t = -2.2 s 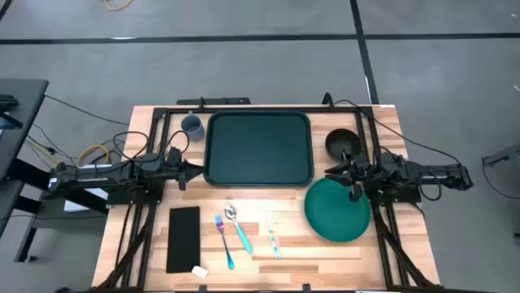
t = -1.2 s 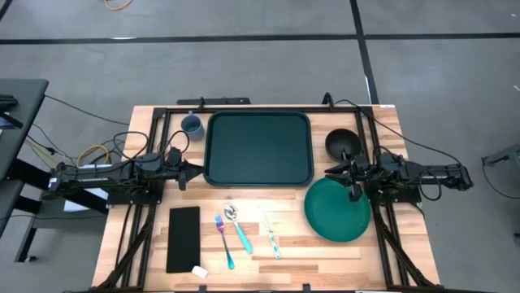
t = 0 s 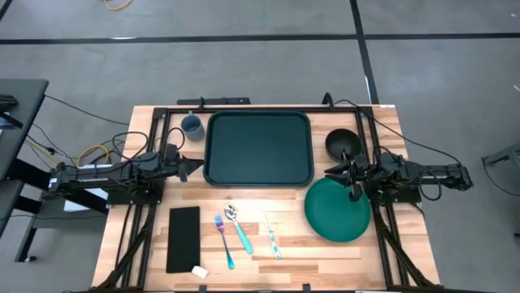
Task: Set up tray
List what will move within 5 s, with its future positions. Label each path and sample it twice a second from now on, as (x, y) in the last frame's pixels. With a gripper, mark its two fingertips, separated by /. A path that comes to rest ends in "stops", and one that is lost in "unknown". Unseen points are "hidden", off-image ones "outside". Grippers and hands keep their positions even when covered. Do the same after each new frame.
blue-grey mug: (193, 128) (193, 128) (193, 128) (193, 128) hidden (193, 128) (193, 128) (193, 128) (202, 122) (245, 110) (271, 123)
robot's left gripper: (205, 161)/(205, 162) (201, 153)/(202, 153) (192, 144)/(194, 146) (188, 135)/(193, 141) (189, 133)/(193, 138) (195, 127)/(198, 132) (195, 129)/(198, 134) (197, 133)/(197, 133) (200, 122)/(200, 123) (249, 107)/(249, 108) (269, 128)/(269, 128)

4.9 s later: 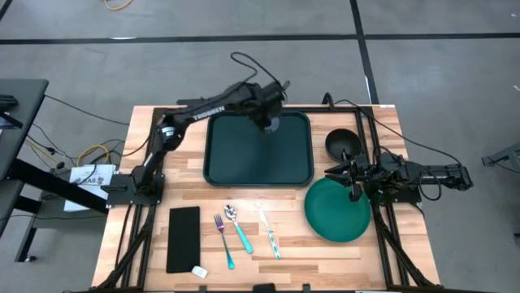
blue-grey mug: (271, 121) (269, 129) (265, 131) (265, 133) (271, 137) (278, 142) (276, 145) (275, 145) (273, 142) (280, 146) (284, 146)
robot's left gripper: (268, 125)/(268, 125) (266, 129)/(266, 129) (262, 136)/(262, 136) (262, 137)/(262, 137) (266, 140)/(266, 140) (273, 148)/(273, 148) (272, 149)/(272, 149) (273, 151)/(273, 151) (269, 145)/(269, 145) (274, 150)/(274, 150) (278, 151)/(278, 151)
robot's right gripper: (325, 175)/(325, 172) (325, 175)/(325, 172) (325, 168)/(325, 165) (335, 138)/(335, 138) (320, 140)/(322, 137) (298, 130)/(303, 125) (287, 131)/(291, 125) stops

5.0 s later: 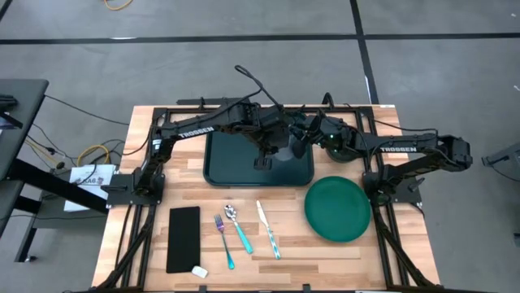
blue-grey mug: (284, 146) (285, 145) (288, 130) (292, 116) (294, 119) (295, 119) (296, 119) stops
robot's left gripper: (278, 151)/(278, 151) (277, 148)/(277, 148) (272, 129)/(273, 131) (256, 119)/(257, 120) (251, 112)/(252, 114) (248, 108)/(249, 110) stops
robot's right gripper: (288, 127)/(291, 124) (290, 126)/(290, 125) (297, 115)/(297, 115) (311, 109)/(311, 109) (312, 114)/(313, 114) (312, 117)/(312, 117) (312, 118)/(313, 118) (312, 118)/(314, 118) (311, 119)/(313, 119) (311, 119)/(315, 119) (311, 119)/(318, 119)

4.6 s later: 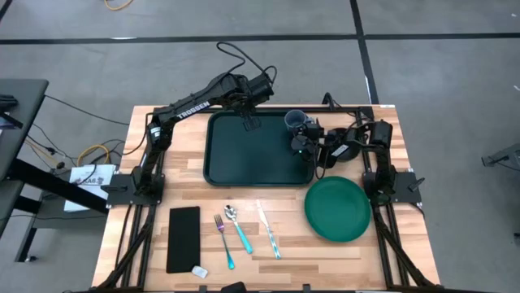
robot's right gripper: (311, 119)/(316, 119) (310, 119)/(317, 120) (306, 122)/(312, 122) (307, 123)/(313, 123) (305, 128)/(311, 127) (302, 132)/(308, 131) (299, 135)/(304, 134) (298, 136)/(304, 135) (297, 141)/(302, 140) (285, 148)/(291, 147) (280, 174)/(283, 169)

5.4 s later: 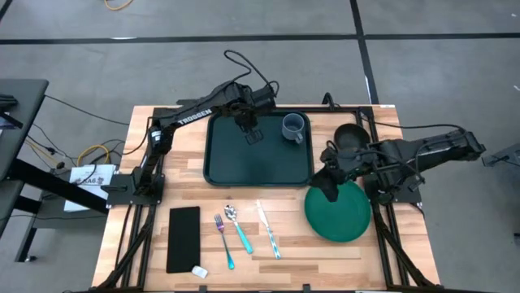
green plate: (337, 209) (337, 209) (337, 209) (337, 209) (337, 209) (338, 209) (335, 201) (320, 188) (296, 175) (282, 167) (279, 161)
robot's left gripper: (248, 122)/(249, 124) (250, 132)/(251, 134) (253, 142)/(254, 143) stops
robot's right gripper: (310, 184)/(311, 179) (326, 213)/(328, 208) (323, 236)/(324, 230) (329, 244)/(331, 238) (331, 243)/(333, 237) (332, 241)/(332, 240) (329, 228)/(329, 228) (319, 217)/(319, 217) (303, 210)/(303, 210) (289, 193)/(289, 193) (286, 192)/(286, 192)

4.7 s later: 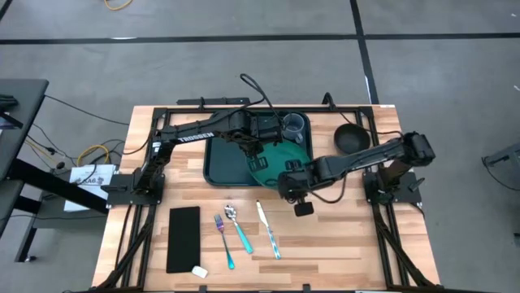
robot's left gripper: (255, 146)/(255, 147) (254, 143)/(254, 144) (253, 139)/(254, 141) (253, 139)/(253, 141) (253, 137)/(253, 139) stops
robot's right gripper: (289, 191)/(289, 191) (284, 188)/(284, 188) (287, 182)/(287, 182) (284, 181)/(284, 178) (298, 189)/(298, 184) (325, 164)/(328, 160) (333, 149)/(336, 146) (333, 145)/(337, 142) stops

